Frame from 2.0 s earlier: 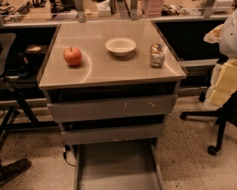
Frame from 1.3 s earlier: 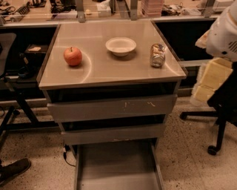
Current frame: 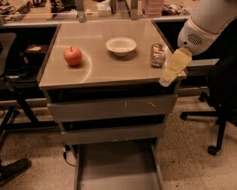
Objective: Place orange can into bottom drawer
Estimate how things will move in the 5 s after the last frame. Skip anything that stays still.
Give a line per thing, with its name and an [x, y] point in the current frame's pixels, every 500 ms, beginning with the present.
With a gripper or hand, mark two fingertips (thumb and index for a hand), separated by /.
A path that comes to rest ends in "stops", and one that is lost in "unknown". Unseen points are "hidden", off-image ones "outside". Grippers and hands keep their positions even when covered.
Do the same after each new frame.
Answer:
robot gripper: [163, 84]/[185, 45] [152, 72]/[177, 43] [146, 65]/[173, 41] [141, 61]/[171, 39] [136, 56]/[167, 37] [133, 53]/[166, 36] [133, 53]/[166, 36] [134, 55]/[168, 39] [136, 57]/[170, 42] [137, 59]/[171, 45] [139, 62]/[172, 47]
human hand: outside outside outside outside outside outside [7, 151]/[1, 158] [10, 154]/[2, 162] [13, 158]/[3, 166] [15, 162]/[4, 172] [10, 164]/[2, 174]

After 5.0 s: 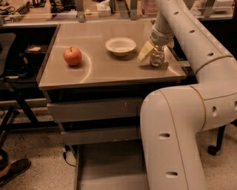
orange soda can: [157, 55] [157, 55] [156, 55] [155, 53] [155, 52] [163, 56] [171, 60] [174, 67] [175, 72] [176, 79] [177, 95]
robot gripper: [139, 62]/[172, 47] [142, 64]/[170, 50] [144, 64]/[164, 53] [147, 63]/[161, 54] [150, 62]/[160, 53] [158, 66]/[168, 57] [166, 71]/[175, 60] [169, 77]/[179, 66] [170, 83]/[180, 71] [170, 90]/[181, 79] [171, 106]/[181, 95]

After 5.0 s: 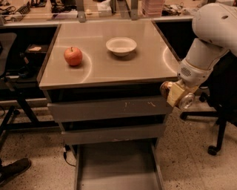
orange soda can: [177, 95] [177, 103] [174, 124] [167, 143] [160, 151] [150, 160] [144, 165] [139, 168] [134, 171] [130, 174] [125, 177]
robot gripper: [171, 106]/[181, 95] [170, 114]/[181, 103] [167, 134]/[178, 125] [160, 152]/[171, 143] [153, 159]/[163, 151] [143, 167]/[154, 161] [137, 172]/[148, 166] [133, 173]/[143, 170] [128, 175]/[137, 173] [124, 176]/[132, 177] [119, 178]/[128, 180]

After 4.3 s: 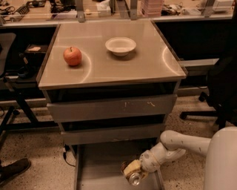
orange soda can: [131, 173] [126, 176] [122, 178] [118, 180] [116, 183] [115, 185] [116, 183] [118, 181] stops
robot gripper: [125, 176]/[134, 176] [120, 177]/[129, 179] [116, 179]/[124, 183] [112, 180]/[121, 185] [110, 182]/[118, 187] [108, 184]/[116, 189] [110, 181]/[118, 188] [111, 179]/[119, 186] [112, 178]/[120, 186] stops

